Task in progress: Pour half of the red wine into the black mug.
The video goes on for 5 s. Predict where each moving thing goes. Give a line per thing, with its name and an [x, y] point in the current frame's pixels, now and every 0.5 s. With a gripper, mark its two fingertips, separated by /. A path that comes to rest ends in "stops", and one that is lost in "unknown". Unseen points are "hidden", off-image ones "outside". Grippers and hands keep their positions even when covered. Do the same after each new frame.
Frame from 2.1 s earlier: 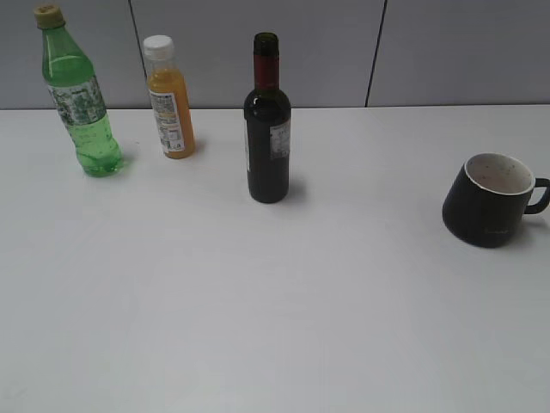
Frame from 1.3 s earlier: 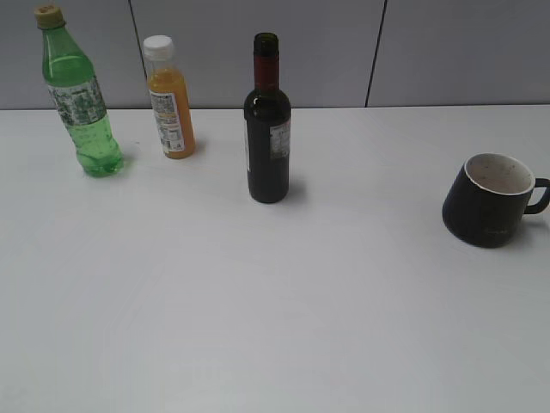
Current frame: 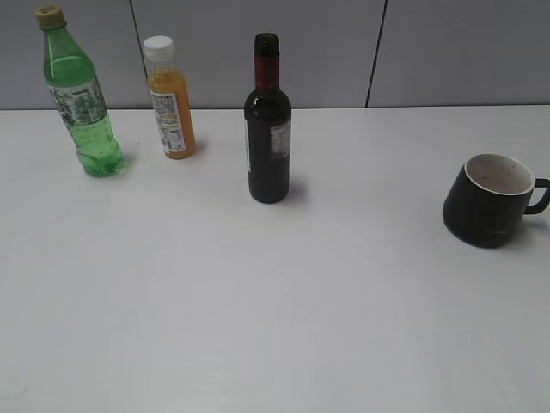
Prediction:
robot's right gripper: outside outside [530, 161]/outside [545, 166]/outside [537, 192]/outside outside outside outside [546, 198]/outside [537, 199]/outside [528, 194]/outside

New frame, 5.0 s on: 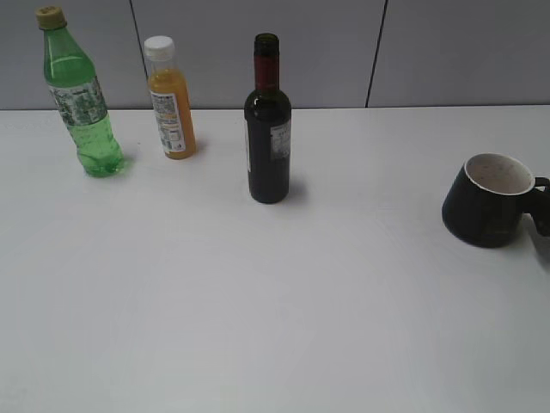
black mug: [489, 200] [487, 200] [485, 199] [495, 197] [492, 182] [383, 195] [312, 229] [288, 254] stops
robot's right gripper: [528, 194]/outside [524, 192]/outside [517, 182]/outside [530, 180]/[534, 179] [525, 160]/[527, 159] [402, 159]/[404, 158] [313, 181]/[314, 180] [293, 213]/[294, 212] [291, 213]/[293, 211] [304, 218]/[310, 208] [327, 221]/[332, 205]

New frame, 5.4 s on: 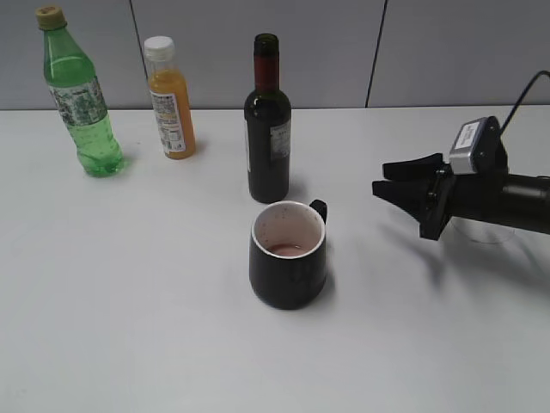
robot's right gripper: [376, 190]/[384, 176] [462, 113]/[506, 97] [512, 118]/outside [547, 106]/outside outside outside outside outside outside outside outside

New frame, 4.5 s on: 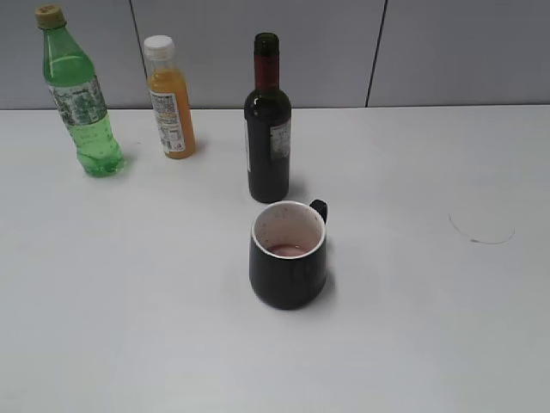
robot's left gripper: outside outside outside outside outside outside [117, 81]/[162, 108] [197, 103]/[227, 130] [225, 109]/[252, 137] [253, 117]/[279, 146] [272, 115]/[297, 143]

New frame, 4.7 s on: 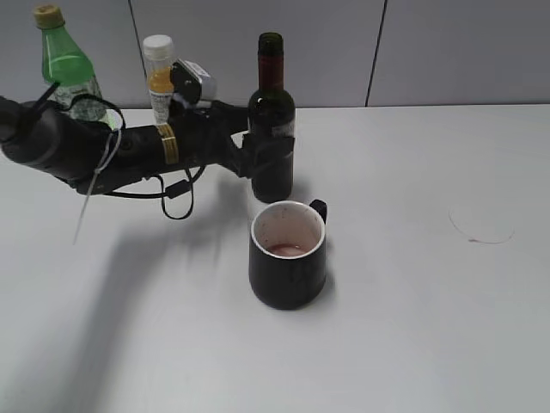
red wine bottle: [272, 127] [272, 126] [273, 126] [273, 126] [275, 126] [276, 125] [238, 126] [179, 129] [121, 131] [104, 133] [114, 133]
robot's left gripper: [262, 113]/[288, 141] [276, 118]/[301, 145] [275, 123]/[297, 147] [283, 119]/[304, 142] [286, 127]/[306, 150] [288, 126]/[309, 148] [279, 106]/[301, 128] [226, 91]/[253, 114] [137, 116]/[176, 134] [84, 144]/[136, 159] [84, 145]/[134, 173]

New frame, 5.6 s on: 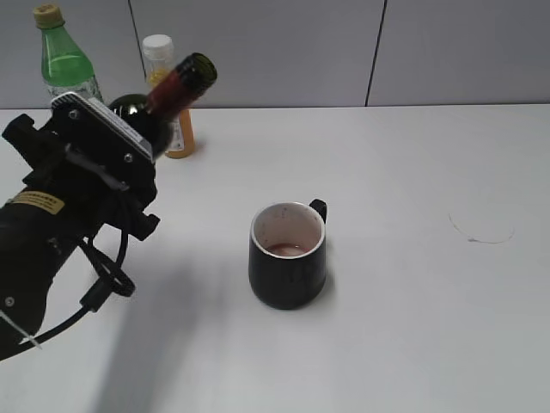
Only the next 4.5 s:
red wine bottle: [127, 134] [141, 167] [145, 166] [149, 160] [150, 161] [149, 161] stops
robot's left gripper: [98, 117]/[140, 156] [121, 142]/[146, 185] [133, 120]/[149, 164] [140, 119]/[145, 163] [148, 118]/[147, 161] [148, 118]/[146, 161] [147, 117]/[145, 160] stops

